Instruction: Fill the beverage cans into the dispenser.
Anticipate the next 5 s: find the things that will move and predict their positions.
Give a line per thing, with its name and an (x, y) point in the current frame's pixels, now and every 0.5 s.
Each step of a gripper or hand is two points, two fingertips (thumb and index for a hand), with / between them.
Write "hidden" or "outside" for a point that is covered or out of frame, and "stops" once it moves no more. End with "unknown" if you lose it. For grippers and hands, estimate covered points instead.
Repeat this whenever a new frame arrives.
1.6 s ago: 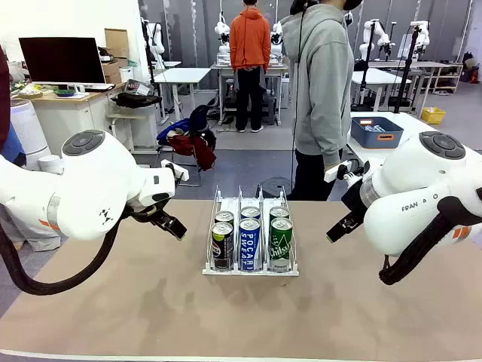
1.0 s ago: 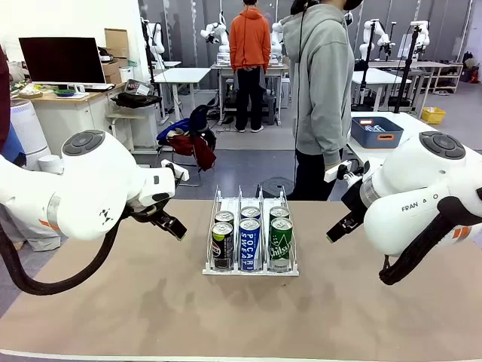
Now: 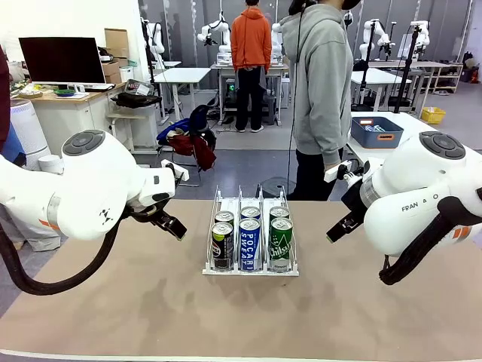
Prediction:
robot's left gripper: (181, 237)/(158, 222) (185, 236)/(164, 220) (170, 207)/(154, 191) (139, 165)/(124, 148) (140, 166)/(124, 149) (135, 136)/(120, 124) (129, 100)/(114, 88) (128, 100)/(112, 88) (128, 100)/(113, 88) (128, 100)/(112, 88) (120, 75)/(105, 66)
robot's right gripper: (355, 224)/(331, 239) (354, 224)/(331, 240) (368, 206)/(352, 223) (400, 174)/(385, 194) (400, 173)/(385, 192) (395, 139)/(390, 155) (427, 72)/(414, 81) (430, 70)/(415, 78) (433, 63)/(419, 70) (474, 15)/(466, 16) (474, 13)/(466, 15)

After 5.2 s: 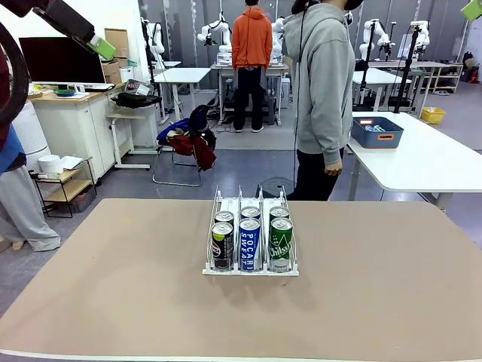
blue plastic basket: (377, 132) (377, 132) (377, 132) (376, 130) (375, 127) (373, 123) (366, 116) (350, 122) (307, 127) (264, 132) (246, 138)
blue Pocari Sweat can: (374, 130) (374, 130) (374, 130) (375, 127) (376, 124) (375, 120) (365, 113) (356, 118) hidden hidden hidden
hand on the left: (341, 170)/(337, 175) (341, 170)/(337, 175) (341, 170)/(337, 175) (353, 157)/(348, 164) (368, 141)/(363, 150) (375, 125)/(370, 137) (352, 117)/(347, 128) (327, 118)/(323, 130) (276, 118)/(273, 130) (226, 118)/(222, 130) (206, 123)/(201, 135)
hand on the right: outside outside outside outside outside (366, 106)/(371, 109) (372, 102)/(376, 106) (364, 107)/(368, 112) (333, 112)/(337, 120) (302, 117)/(307, 128) (287, 122)/(292, 133)
robot's left gripper: (113, 60)/(100, 53) (111, 50)/(98, 44) (110, 51)/(97, 45) (110, 48)/(97, 42) (111, 24)/(98, 17) stops

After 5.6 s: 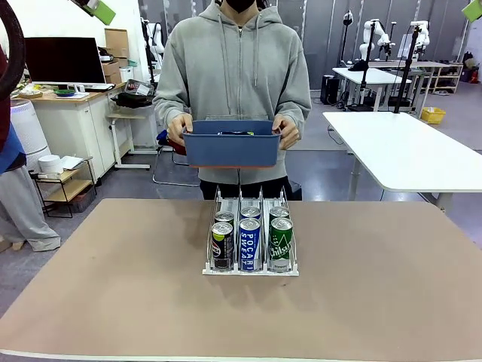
blue plastic basket: (232, 144) (242, 141) (248, 142) (251, 140) (252, 137) (254, 134) (252, 133) (249, 134) (250, 134) (254, 135) (255, 136)
black beverage can: (236, 138) (247, 135) (251, 135) (252, 132) (232, 102) (212, 72) (174, 57) (135, 64) (137, 71) (140, 77) (143, 79)
hand on the left: (190, 130)/(185, 143) (201, 127)/(197, 141) (221, 110)/(217, 117) (250, 127)/(248, 134) (230, 103)/(233, 110) (210, 78)/(219, 85) (179, 60)/(175, 71) (152, 60)/(122, 76) (155, 68)/(124, 84) (158, 74)/(127, 90) (160, 76)/(129, 91)
hand on the right: (274, 128)/(280, 139) (288, 118)/(289, 143) (288, 115)/(294, 140) (291, 116)/(297, 139) (293, 114)/(299, 136) (295, 112)/(301, 134) (293, 110)/(299, 133) (289, 111)/(296, 134) (292, 111)/(298, 134) (295, 112)/(302, 134) (297, 114)/(304, 136)

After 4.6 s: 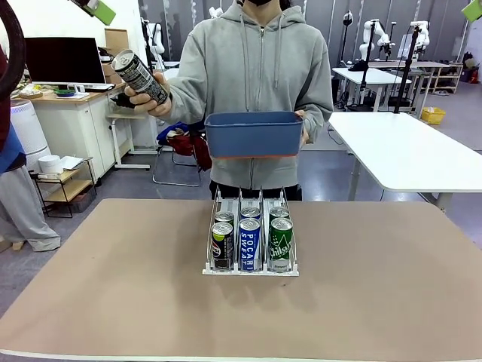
black beverage can: (141, 78) (143, 79) (145, 81) (148, 81) stops
hand on the left: (158, 75)/(127, 90) (161, 76)/(129, 92) (163, 78)/(132, 93) (164, 77)/(133, 93) (166, 76)/(135, 91) (165, 75)/(134, 90) (165, 74)/(135, 90) (166, 75)/(136, 90) (164, 75)/(134, 90) (166, 75)/(135, 92) (167, 76)/(137, 93)
robot's left gripper: (113, 23)/(100, 15) (113, 28)/(99, 17) (124, 46)/(106, 33) (134, 57)/(114, 46) (141, 68)/(121, 56) (148, 74)/(128, 62) (153, 77)/(133, 66) (156, 82)/(136, 72) (156, 82)/(138, 73) (154, 81)/(144, 76) (155, 81)/(143, 75)

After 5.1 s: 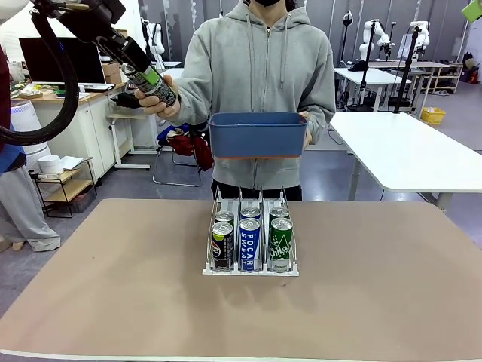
black beverage can: (151, 81) (151, 81) (151, 81) (151, 81) (151, 81) (150, 83) (149, 84) (151, 88) (155, 94) (162, 112) (165, 143)
hand on the left: (167, 76)/(137, 94) (167, 76)/(137, 94) (167, 76)/(137, 94) (167, 76)/(137, 94) (167, 76)/(137, 94) (179, 91)/(161, 117) (194, 109)/(191, 146) (202, 115)/(204, 153) (204, 114)/(206, 144) (209, 114)/(211, 144) (212, 115)/(213, 144)
robot's left gripper: (155, 81)/(143, 75) (154, 81)/(143, 75) (155, 81)/(143, 75) (155, 81)/(143, 75) (155, 81)/(143, 75) (155, 81)/(143, 75) (155, 83)/(143, 76) (155, 83)/(142, 76) (156, 85)/(143, 78) (170, 104)/(154, 98) (175, 152)/(158, 142)

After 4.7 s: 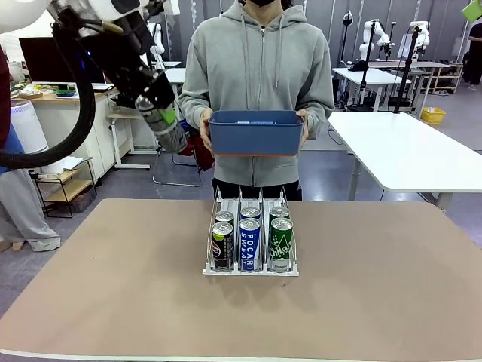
black beverage can: (162, 124) (168, 155) (171, 174) (190, 199) (212, 234) (216, 245) (217, 245) (217, 246) (217, 247) (218, 246) (221, 242)
robot's left gripper: (171, 119)/(153, 113) (180, 167)/(163, 155) (180, 171)/(164, 159) (200, 191)/(185, 177) (219, 238)/(208, 219) (225, 250)/(216, 232) (223, 247)/(214, 229) (220, 251)/(213, 232) (221, 251)/(216, 232) (222, 246)/(216, 229) (224, 246)/(218, 230)

